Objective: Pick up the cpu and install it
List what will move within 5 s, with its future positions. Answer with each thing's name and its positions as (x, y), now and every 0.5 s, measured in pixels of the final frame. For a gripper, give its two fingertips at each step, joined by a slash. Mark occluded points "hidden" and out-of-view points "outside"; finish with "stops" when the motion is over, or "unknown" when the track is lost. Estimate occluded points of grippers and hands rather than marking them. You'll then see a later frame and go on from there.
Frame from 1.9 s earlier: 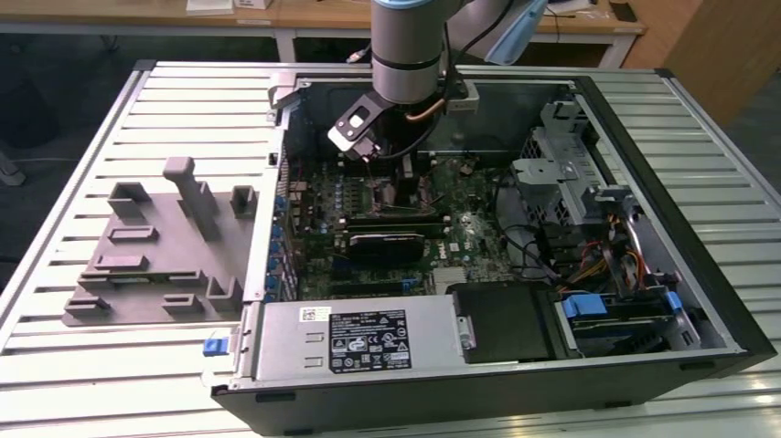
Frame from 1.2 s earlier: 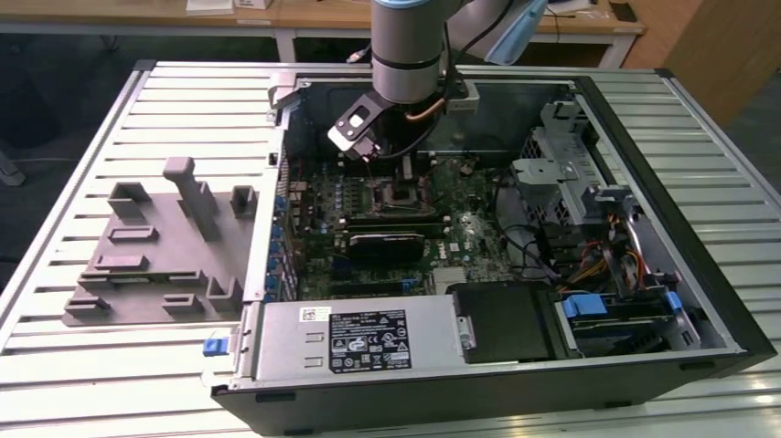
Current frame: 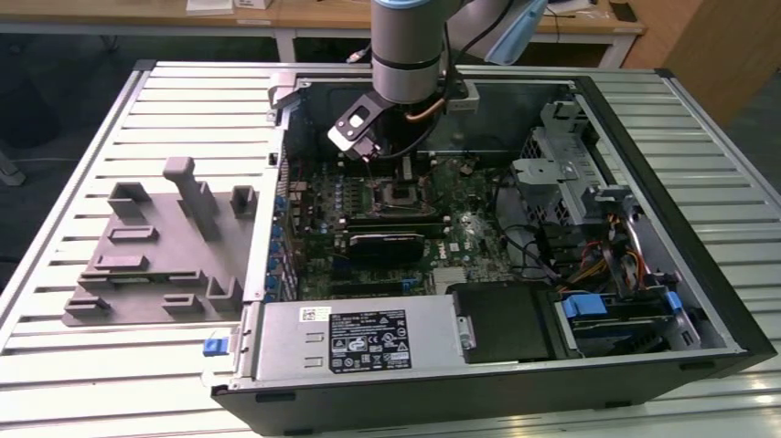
gripper: (399, 199)/(399, 199) (399, 200)/(399, 199) (399, 200)/(399, 199) (400, 198)/(399, 198) (400, 193)/(400, 193) (401, 186)/(401, 185) (402, 179)/(402, 178) stops

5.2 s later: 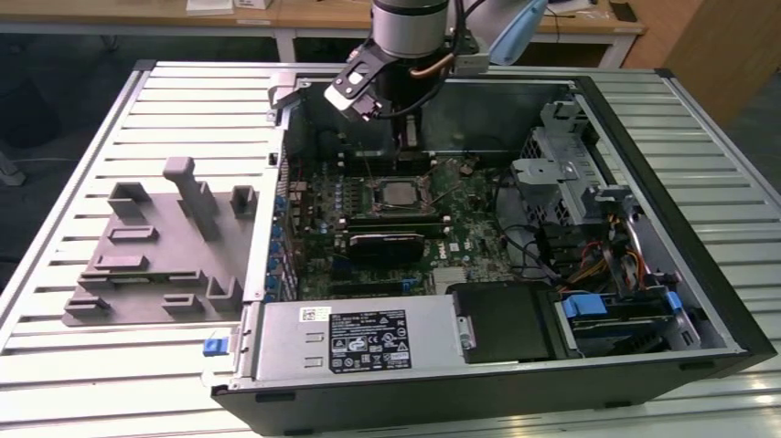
gripper: (403, 173)/(403, 173) (403, 171)/(403, 170) (404, 169)/(404, 169) (404, 169)/(404, 169) (405, 169)/(405, 169) (410, 169)/(410, 168) (414, 169)/(414, 168) (420, 169)/(420, 168) (426, 169)/(426, 168) (432, 168)/(432, 168) (440, 168)/(440, 168)

